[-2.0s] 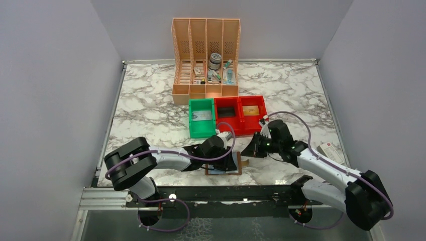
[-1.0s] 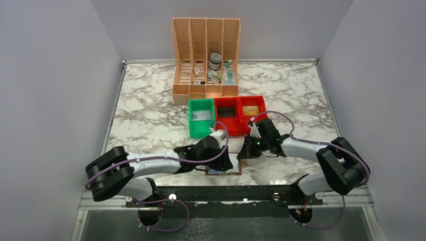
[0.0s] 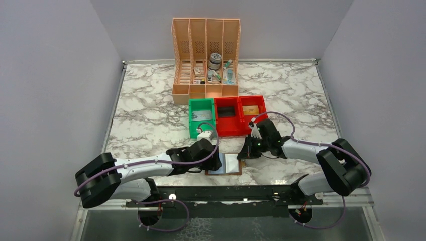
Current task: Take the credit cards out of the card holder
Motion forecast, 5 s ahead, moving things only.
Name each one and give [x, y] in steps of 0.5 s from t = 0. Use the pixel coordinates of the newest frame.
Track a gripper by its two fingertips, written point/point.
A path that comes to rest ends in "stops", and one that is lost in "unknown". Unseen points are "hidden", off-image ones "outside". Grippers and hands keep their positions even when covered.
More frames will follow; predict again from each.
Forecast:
robot's left gripper: [211, 163]/[221, 164] [215, 162]/[224, 163] [223, 163]/[231, 164] [230, 161]/[237, 162] [228, 162]/[236, 163] [209, 153]/[220, 154] [187, 153]/[201, 151] [187, 151]/[201, 149] [187, 151]/[201, 148] [188, 152]/[201, 150] [195, 155]/[207, 154]
robot's right gripper: [237, 157]/[238, 157] [237, 157]/[238, 157] [237, 158]/[237, 158] [237, 158]/[238, 159] [239, 152]/[240, 152] [229, 156]/[233, 155] [214, 159]/[224, 157] [211, 161]/[224, 158] [207, 162]/[224, 158] [211, 161]/[222, 158] [210, 161]/[220, 160]

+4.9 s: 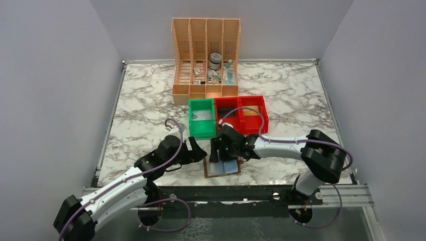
robot's left gripper: [194, 155]/[206, 153] [202, 157]/[212, 157] [209, 163]/[218, 164] [217, 165]/[224, 166] [225, 160]/[231, 162] [230, 164]/[237, 165] [232, 162]/[238, 163] [224, 158]/[234, 159] [197, 149]/[215, 149] [175, 144]/[193, 139] [164, 135]/[184, 130]
robot's right gripper: [210, 161]/[221, 159] [212, 160]/[220, 160] [213, 161]/[220, 161] [213, 160]/[221, 161] [222, 149]/[236, 152] [243, 142]/[255, 148] [256, 135]/[266, 138] [249, 140]/[259, 141] [242, 144]/[253, 145] [223, 152]/[234, 150] [209, 156]/[221, 152]

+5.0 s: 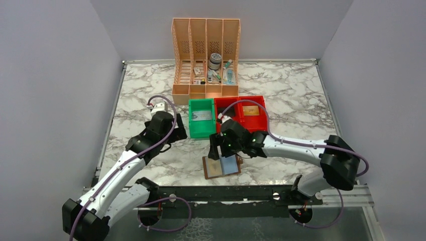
robot's left gripper: [165, 135]/[184, 130] [156, 132]/[176, 128] [157, 133]/[177, 130] [158, 133]/[178, 131] stops

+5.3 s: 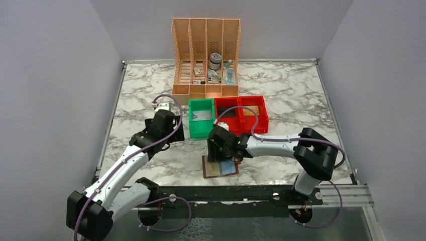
robot's left gripper: [160, 134]/[180, 133] [161, 135]/[181, 133] [159, 133]/[179, 131] [159, 133]/[179, 131] [159, 133]/[179, 131] [162, 134]/[182, 132] [173, 138]/[192, 135] [179, 141]/[196, 139] stops

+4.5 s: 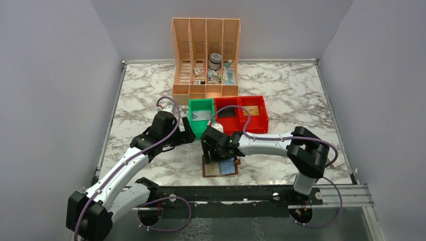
robot's left gripper: [177, 139]/[195, 136] [179, 140]/[196, 137] [192, 152]/[198, 151] [201, 162]/[206, 161] [202, 164]/[206, 163] [201, 162]/[205, 162] [200, 164]/[204, 164] [196, 154]/[205, 153] [206, 156]/[214, 156] [207, 157]/[214, 157] [207, 163]/[213, 163]

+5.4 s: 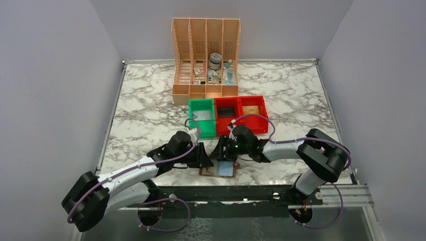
robot's left gripper: [209, 165]/[213, 165] [213, 165]/[218, 165] [222, 167]/[230, 169] [215, 161]/[224, 164] [214, 161]/[223, 163] [220, 166]/[226, 167] [221, 166]/[225, 167] [221, 165]/[222, 165] stops
robot's right gripper: [210, 157]/[217, 159] [211, 155]/[222, 157] [228, 144]/[239, 148] [229, 154]/[233, 155] [228, 161]/[230, 161] stops

